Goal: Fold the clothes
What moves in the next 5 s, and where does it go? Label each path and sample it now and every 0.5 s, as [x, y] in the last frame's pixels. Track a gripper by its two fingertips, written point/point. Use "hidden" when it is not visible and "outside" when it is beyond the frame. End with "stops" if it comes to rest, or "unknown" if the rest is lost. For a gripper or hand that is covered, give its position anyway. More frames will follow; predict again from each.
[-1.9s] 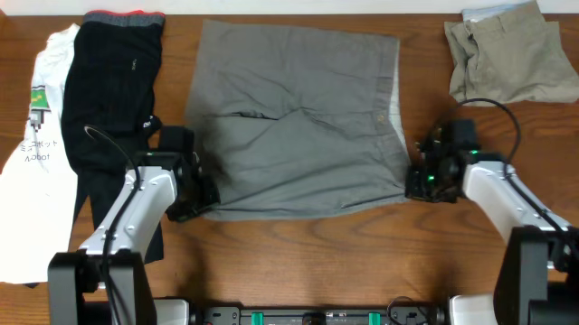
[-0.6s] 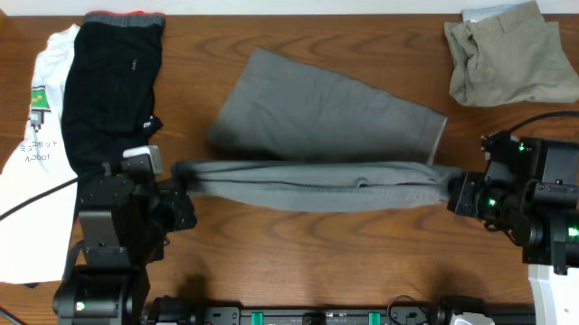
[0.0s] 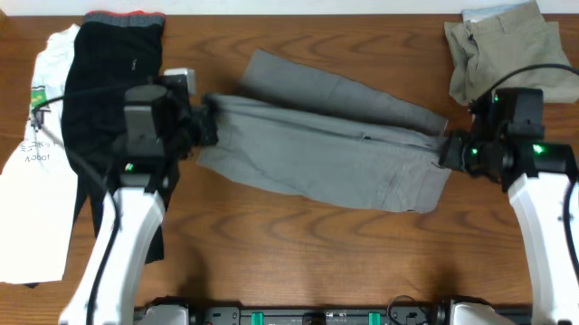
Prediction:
gray shorts: [326, 140] [328, 133] [331, 125] [334, 119] [337, 118] [341, 117] [341, 117] [340, 117] [335, 125] [326, 138] [321, 149]
robot's left gripper: [210, 104]/[211, 104] [219, 73]/[220, 73] [232, 54]/[233, 55] [235, 56]/[248, 58] [220, 67]/[259, 71] [215, 93]/[255, 95] [245, 106]/[249, 107] [251, 109]/[251, 110] [247, 129]/[248, 129] [243, 165]/[244, 165] [240, 192]/[240, 192]
robot's right gripper: [447, 150]/[447, 150] [440, 126]/[440, 126] [439, 116]/[439, 116] [446, 114]/[448, 114] [431, 110]/[467, 127] [407, 105]/[410, 106] [385, 118]/[386, 118] [385, 120]/[385, 120] [385, 120]/[386, 120] [384, 125]/[387, 125] [386, 153]/[391, 154]

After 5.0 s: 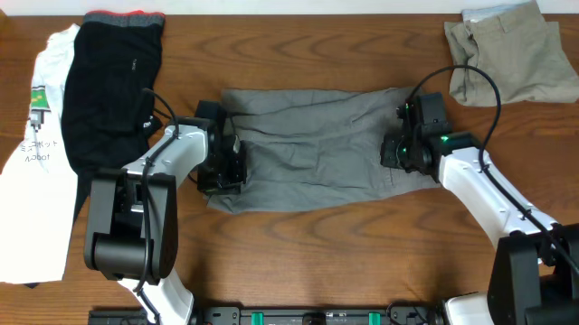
gray shorts: [321, 149] [316, 148] [311, 147] [306, 146] [306, 146] [306, 145] [306, 144] [305, 144] [309, 143] stops
robot's left gripper: [240, 192]/[240, 192] [222, 171]/[243, 169] [219, 136]/[243, 138] [226, 149]/[228, 149] [230, 153]/[231, 153] [232, 118]/[233, 119] [226, 103]/[227, 103] [215, 101]/[221, 102] [201, 114]/[232, 114] [215, 142]/[241, 141] [229, 158]/[229, 158]
robot's right gripper: [386, 153]/[391, 154] [384, 157]/[384, 157] [375, 147]/[376, 148] [375, 147]/[376, 148] [375, 147]/[376, 148] [375, 147]/[376, 148] [374, 146]/[376, 147] [357, 143]/[377, 147] [368, 115]/[401, 119] [388, 112]/[422, 113] [398, 109]/[432, 109]

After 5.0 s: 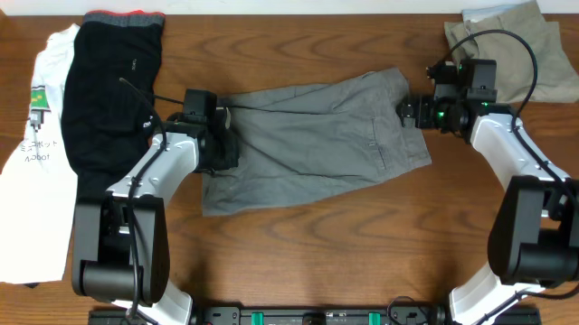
gray shorts: [310, 143] [310, 143] [310, 143] [308, 143] [310, 144] [311, 145] [310, 145] [293, 144] [302, 143] [316, 147] [322, 147]
robot's left gripper: [228, 158]/[229, 158] [228, 164]/[229, 164] [227, 164]/[228, 164] [227, 164]/[228, 164] [226, 165]/[227, 165] [230, 169]/[231, 169] [233, 167]/[233, 167] [233, 166]/[233, 166] [224, 171]/[239, 170] [231, 167]/[250, 165] [235, 162]/[249, 161]
robot's right gripper: [397, 108]/[431, 108] [389, 109]/[419, 108] [388, 112]/[415, 112] [385, 115]/[401, 115] [395, 119]/[396, 119] [415, 115]/[415, 115] [369, 115]/[369, 115] [316, 109]/[316, 109] [349, 102]/[349, 102] [386, 106]/[386, 106] [388, 106]/[388, 106]

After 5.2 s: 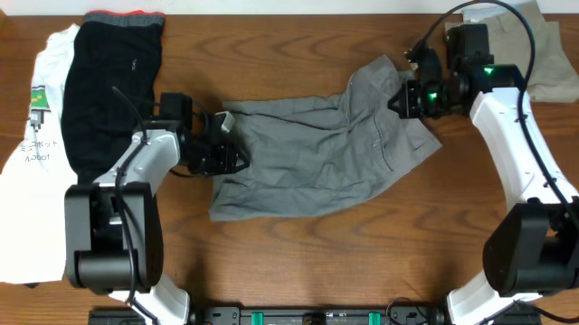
gray shorts: [324, 147] [356, 141] [357, 141] [347, 139] [331, 138] [315, 137] [305, 147] [297, 150] [262, 150] [244, 150] [243, 150]
robot's left gripper: [237, 164]/[249, 164] [237, 165]/[247, 164] [247, 154]/[254, 154] [255, 158]/[259, 158] [255, 159]/[255, 159] [257, 159]/[258, 159] [257, 159]/[258, 159] [252, 158]/[259, 155] [198, 156]/[213, 140] [196, 157]/[207, 147] [179, 155]/[181, 154]
robot's right gripper: [393, 104]/[393, 104] [420, 100]/[420, 100] [413, 101]/[413, 101] [392, 99]/[392, 99] [372, 98]/[372, 98] [332, 93]/[332, 93] [279, 128]/[279, 128] [254, 140]/[279, 128] [288, 113]/[318, 104] stops

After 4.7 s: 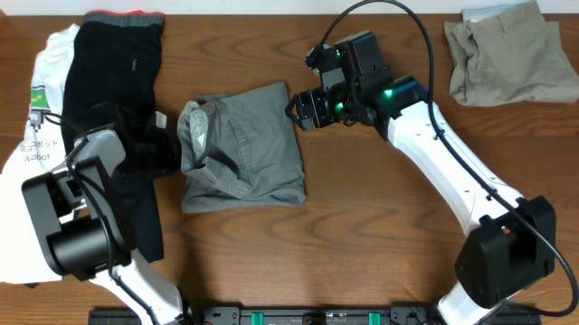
gray shorts: [243, 150] [243, 150] [243, 150] [243, 150] [243, 150] [243, 150] [245, 149] [271, 141] [314, 129] [328, 126] [328, 126]
robot's left gripper: [191, 157]/[196, 154] [172, 153]/[173, 153] [139, 138]/[139, 138] [133, 140]/[133, 139] [133, 140]/[133, 140] [133, 140]/[133, 139] [134, 140]/[135, 140] [141, 140]/[142, 140] [166, 141]/[167, 141] [176, 135]/[177, 134] [176, 135]/[177, 134]
robot's right gripper: [288, 112]/[317, 102] [288, 110]/[312, 102] [237, 147]/[239, 146] [227, 206]/[231, 202] [256, 170]/[268, 163] [248, 167]/[266, 158] [238, 163]/[258, 160] [291, 121]/[311, 124] [333, 113]/[356, 118] [358, 92]/[388, 100] [358, 95]/[388, 94]

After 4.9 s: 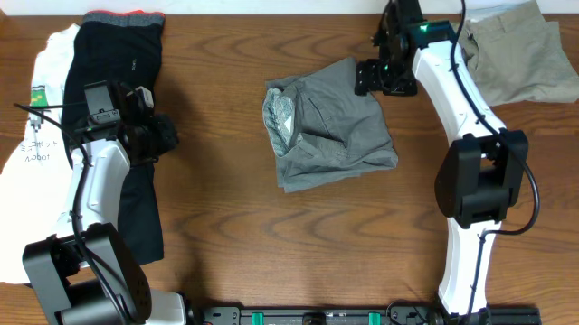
gray shorts: [328, 126] [328, 126] [328, 126] [313, 130] [294, 129] [311, 98] [365, 76] [420, 53] [473, 32] [524, 19] [544, 9]
robot's right gripper: [357, 91]/[389, 92] [376, 99]/[402, 102] [361, 112]/[378, 116] [325, 119]/[330, 119] [327, 115]/[327, 115] [348, 75]/[348, 75] [389, 13]/[389, 13] outside outside outside outside

